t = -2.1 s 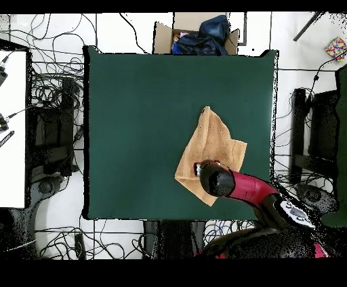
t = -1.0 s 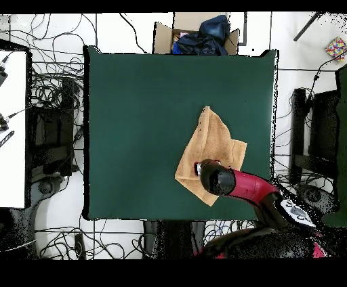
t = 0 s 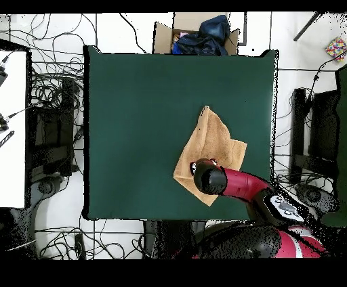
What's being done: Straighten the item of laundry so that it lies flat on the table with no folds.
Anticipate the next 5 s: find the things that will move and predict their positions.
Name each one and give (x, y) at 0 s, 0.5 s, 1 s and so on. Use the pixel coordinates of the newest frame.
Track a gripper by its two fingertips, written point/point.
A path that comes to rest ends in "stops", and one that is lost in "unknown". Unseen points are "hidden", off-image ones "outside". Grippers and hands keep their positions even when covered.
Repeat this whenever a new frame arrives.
tan towel: (210, 157) (210, 157) (210, 157) (210, 157) (210, 156) (210, 156) (209, 154) (207, 153) (203, 153) stops
gripper: (196, 164)/(205, 162) (196, 164)/(205, 162) (200, 164)/(200, 164) (200, 164)/(200, 164) (201, 164)/(201, 164) (204, 163)/(204, 163) (202, 159)/(202, 159) (187, 155)/(187, 155) (163, 152)/(163, 152) (159, 161)/(159, 161) (167, 162)/(167, 162)

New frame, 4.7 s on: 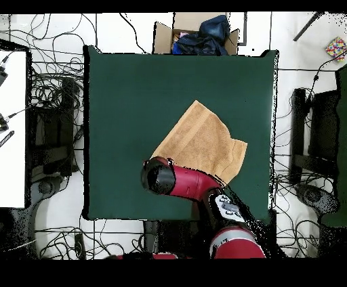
gripper: (160, 163)/(160, 163) (178, 158)/(178, 158) (208, 151)/(208, 151) (222, 149)/(222, 149) (224, 148)/(224, 148) (229, 147)/(229, 147) (232, 144)/(232, 144) (234, 141)/(234, 141) (242, 138)/(242, 138) (246, 135)/(247, 136) (241, 136)/(251, 136)

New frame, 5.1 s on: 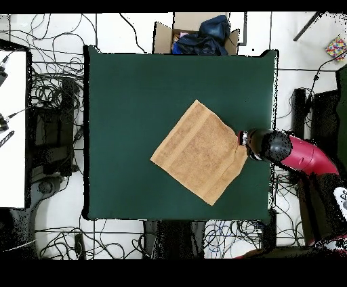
gripper: (241, 136)/(251, 136) (244, 135)/(254, 135) (248, 134)/(258, 134) (249, 139)/(258, 139) (249, 142)/(258, 142) (245, 143)/(255, 143) (240, 147)/(249, 146) (240, 147)/(249, 146) (244, 146)/(245, 146) stops

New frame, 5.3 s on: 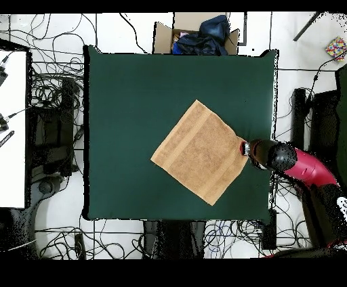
gripper: (245, 146)/(245, 146) (245, 146)/(245, 146) (245, 146)/(245, 146) (245, 146)/(245, 146) (245, 146)/(245, 146) (247, 146)/(247, 146) (247, 146)/(247, 146) (247, 146)/(247, 146) (247, 146)/(248, 146) (255, 143)/(264, 143) (266, 139)/(275, 139)

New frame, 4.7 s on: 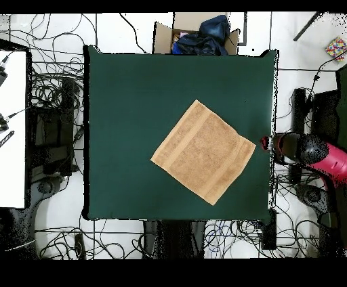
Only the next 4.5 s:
gripper: (260, 141)/(269, 141) (268, 138)/(278, 138) (263, 142)/(273, 142) (242, 139)/(252, 138) (225, 131)/(234, 129) (219, 129)/(229, 126) (226, 124)/(236, 122) (241, 111)/(251, 109) (254, 99)/(265, 98) (254, 92)/(264, 91)

